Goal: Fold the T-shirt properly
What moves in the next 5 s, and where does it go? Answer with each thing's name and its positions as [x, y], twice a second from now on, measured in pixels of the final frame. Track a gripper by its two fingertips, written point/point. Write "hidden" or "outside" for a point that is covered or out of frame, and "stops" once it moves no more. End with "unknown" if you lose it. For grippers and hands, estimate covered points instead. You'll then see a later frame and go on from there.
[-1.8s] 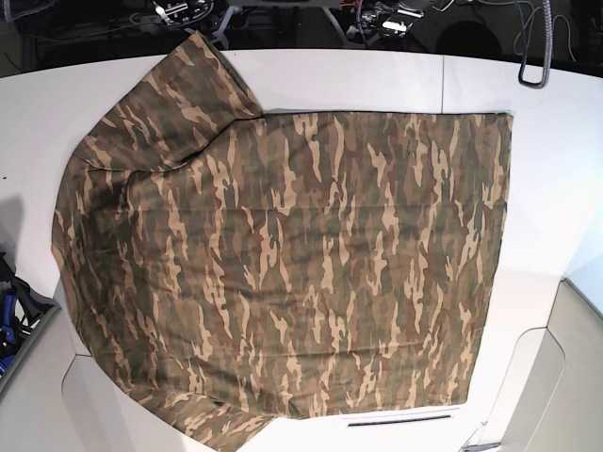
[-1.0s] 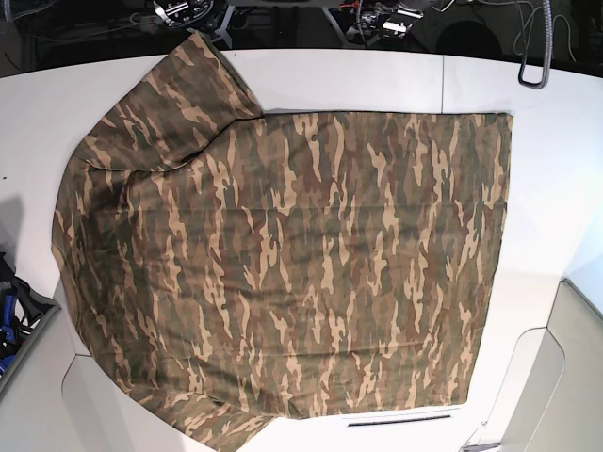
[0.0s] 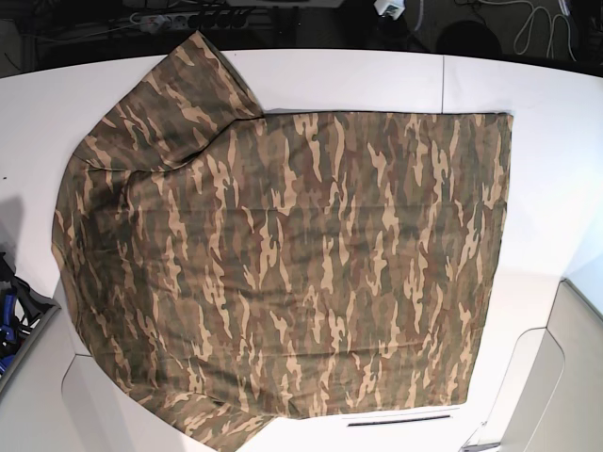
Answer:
camouflage T-shirt: [270, 254] [270, 254] [270, 254] [270, 254] [270, 254] [270, 254] [270, 254] [269, 253] [269, 256] [270, 268] [271, 292]
robot's left gripper: outside outside [465, 23]/[443, 16] [514, 75]/[486, 64] [538, 130]/[512, 123] [515, 145]/[492, 142] [483, 146]/[465, 142] [466, 138]/[465, 138] [458, 152]/[456, 151] [505, 192]/[503, 191] [513, 254]/[511, 253]
robot's right gripper: outside outside [165, 7]/[149, 14] [108, 81]/[76, 88] [118, 76]/[90, 80] [146, 85]/[120, 86] [164, 86]/[139, 88] [151, 84]/[150, 84] [153, 93]/[152, 93] [110, 156]/[110, 156] [84, 237]/[84, 237]

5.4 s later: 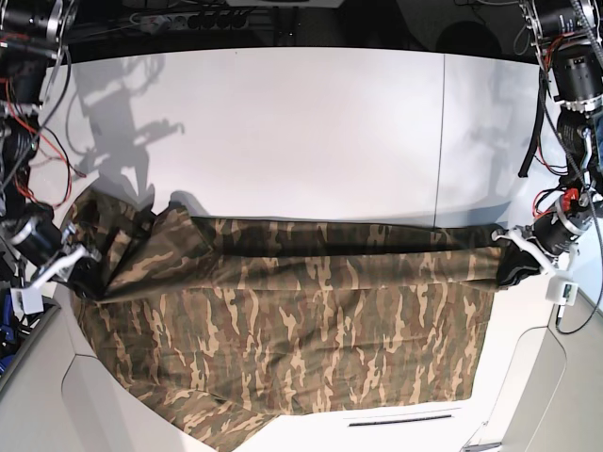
camouflage T-shirt: [271, 312] [271, 313] [271, 314] [271, 314] [271, 314] [271, 314] [271, 314] [271, 314] [271, 314] [271, 306] [271, 295]
robot's left gripper: [499, 286]/[497, 286] [507, 277]/[486, 276] [507, 283]/[480, 283] [530, 297]/[506, 299] [520, 263]/[499, 263] [531, 247]/[511, 249] [518, 234]/[496, 240] [511, 244]/[494, 256] [506, 247]/[489, 259] [496, 259]/[495, 260] [505, 245]/[504, 245]
robot's right gripper: [97, 294]/[96, 294] [112, 296]/[101, 294] [122, 298]/[98, 293] [123, 293]/[98, 292] [116, 231]/[90, 234] [52, 198]/[29, 193] [50, 175]/[34, 163] [71, 217]/[58, 203] [116, 245]/[102, 231] [112, 240]/[112, 240] [116, 211]/[115, 211]

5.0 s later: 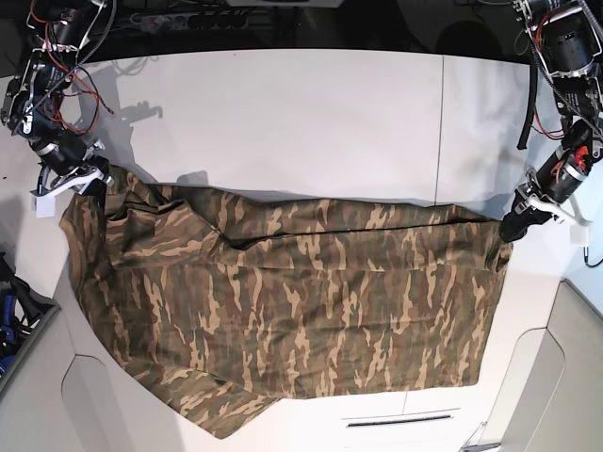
camouflage T-shirt: [271, 295] [265, 245] [268, 216] [268, 210] [269, 206] stops
robot's left gripper: [505, 245]/[504, 245] [515, 194]/[514, 194] [519, 142]/[518, 142] [517, 131]/[514, 130] [552, 138]/[538, 138] [582, 168]/[567, 169] [561, 257]/[538, 253] [529, 272]/[510, 277] [509, 276]/[490, 284] [496, 280]/[482, 286] [485, 292]/[484, 292]
robot's right gripper: [116, 211]/[115, 211] [92, 155]/[92, 155] [94, 124]/[93, 124] [89, 114]/[88, 114] [54, 126]/[36, 121] [9, 195]/outside [50, 272]/[31, 265] [73, 301]/[54, 292] [110, 293]/[91, 284] [142, 292]/[121, 288] [134, 291]/[132, 291]

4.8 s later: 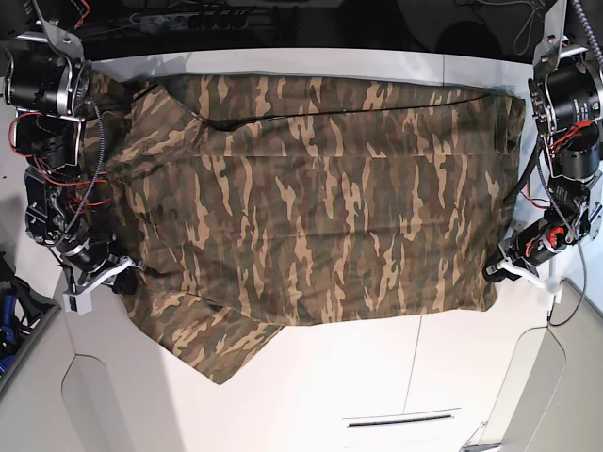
camouflage T-shirt: [271, 206] [271, 207] [270, 185] [258, 167] [250, 160] [249, 159] [248, 158] [248, 157] [249, 156] [247, 155] [257, 145]
robot's left gripper: [486, 282]/[484, 283] [492, 300]/[490, 300] [509, 279]/[508, 279] [500, 221]/[499, 220] [489, 179]/[488, 178] [484, 179]/[483, 178] [484, 179]/[483, 178] [484, 180]/[483, 180] [484, 181]/[483, 181] [490, 187]/[489, 187] [489, 191]/[488, 190]
robot's right gripper: [133, 288]/[131, 288] [133, 304]/[131, 304] [112, 271]/[110, 271] [87, 225]/[85, 226] [89, 192]/[87, 192] [57, 220]/[41, 218] [81, 286]/[63, 284] [157, 269]/[139, 271] [170, 269]/[163, 269] [148, 304]/[147, 304] [101, 229]/[100, 229]

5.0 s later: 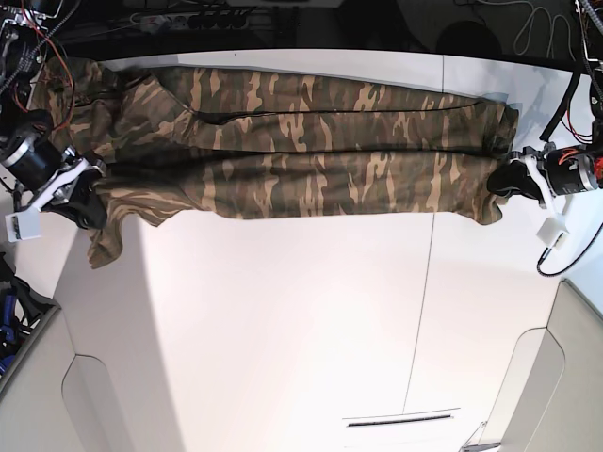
camouflage T-shirt: [257, 145] [259, 139] [259, 139] [259, 139] [259, 139] [258, 137] [285, 161] [301, 173] [265, 161] [270, 164] [271, 165]
robot's left gripper: [489, 191]/[488, 190] [493, 181]/[489, 179] [518, 200]/[500, 191] [513, 167]/[489, 157] [502, 163]/[477, 153] [478, 147]/[475, 146] [511, 222]/[508, 221] [509, 249]/[506, 247] [374, 202]/[368, 193] [300, 195]/[284, 165] [220, 156]/[205, 125]
robot's right gripper: [101, 229]/[100, 229] [87, 154]/[87, 154] [79, 165]/[57, 165] [66, 186]/[43, 186] [117, 170]/[92, 173] [117, 170]/[92, 173] [101, 180]/[78, 181] [88, 186]/[65, 186] [90, 182]/[67, 182] [93, 152]/[74, 148] [104, 140]/[89, 134]

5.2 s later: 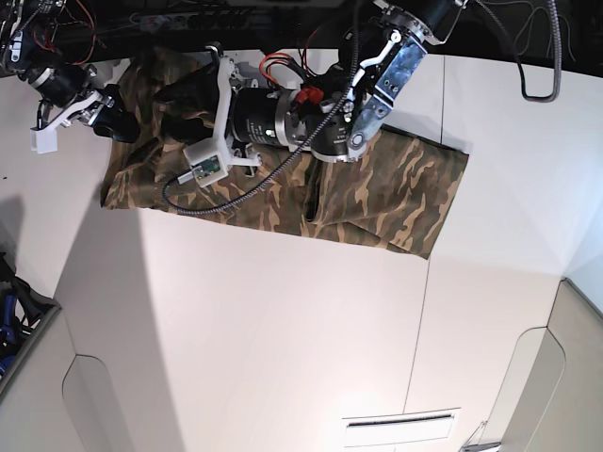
camouflage T-shirt: [271, 165] [272, 165] [275, 165] [273, 169] [241, 179] [138, 208] [168, 240] [213, 235] [221, 233] stops
robot's left gripper: [169, 129]/[158, 93] [181, 124]/[167, 93] [184, 126]/[171, 95] [179, 127]/[166, 95] [203, 169]/[186, 137] [290, 216]/[266, 194] [290, 180]/[267, 164] [283, 173]/[262, 158] [279, 161]/[268, 152] [217, 155]/[210, 147] [195, 165]/[188, 158]
robot's right gripper: [130, 138]/[114, 133] [159, 137]/[144, 133] [188, 146]/[173, 143] [187, 149]/[185, 149] [130, 167]/[129, 167] [28, 222]/[26, 221] [122, 289]/[120, 289] [281, 209]/[258, 238] [281, 252]/[258, 281] [186, 350]/[186, 350] [183, 298]/[183, 298]

